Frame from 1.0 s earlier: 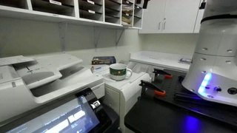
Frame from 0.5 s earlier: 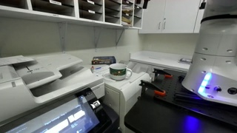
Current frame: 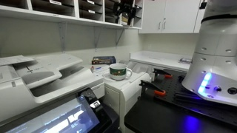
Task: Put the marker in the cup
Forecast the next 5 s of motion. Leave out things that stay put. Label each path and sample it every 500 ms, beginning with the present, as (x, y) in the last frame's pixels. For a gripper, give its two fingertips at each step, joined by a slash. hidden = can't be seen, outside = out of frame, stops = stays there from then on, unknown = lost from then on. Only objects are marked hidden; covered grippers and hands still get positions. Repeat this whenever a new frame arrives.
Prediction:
marker with red cap: (93, 69) (93, 69) (93, 69) (93, 69) (93, 69) (93, 69) (95, 67) (103, 59) (115, 52) (118, 59) (117, 69)
gripper: (128, 25)/(117, 23) (115, 42)/(103, 42) (106, 55)/(95, 55) (102, 62)/(92, 63) (99, 67)/(89, 67) (95, 70)/(90, 70) (94, 68)/(92, 69) (105, 60)/(103, 60) (117, 52)/(114, 52) (120, 59)/(117, 59) (119, 62)/(113, 63)

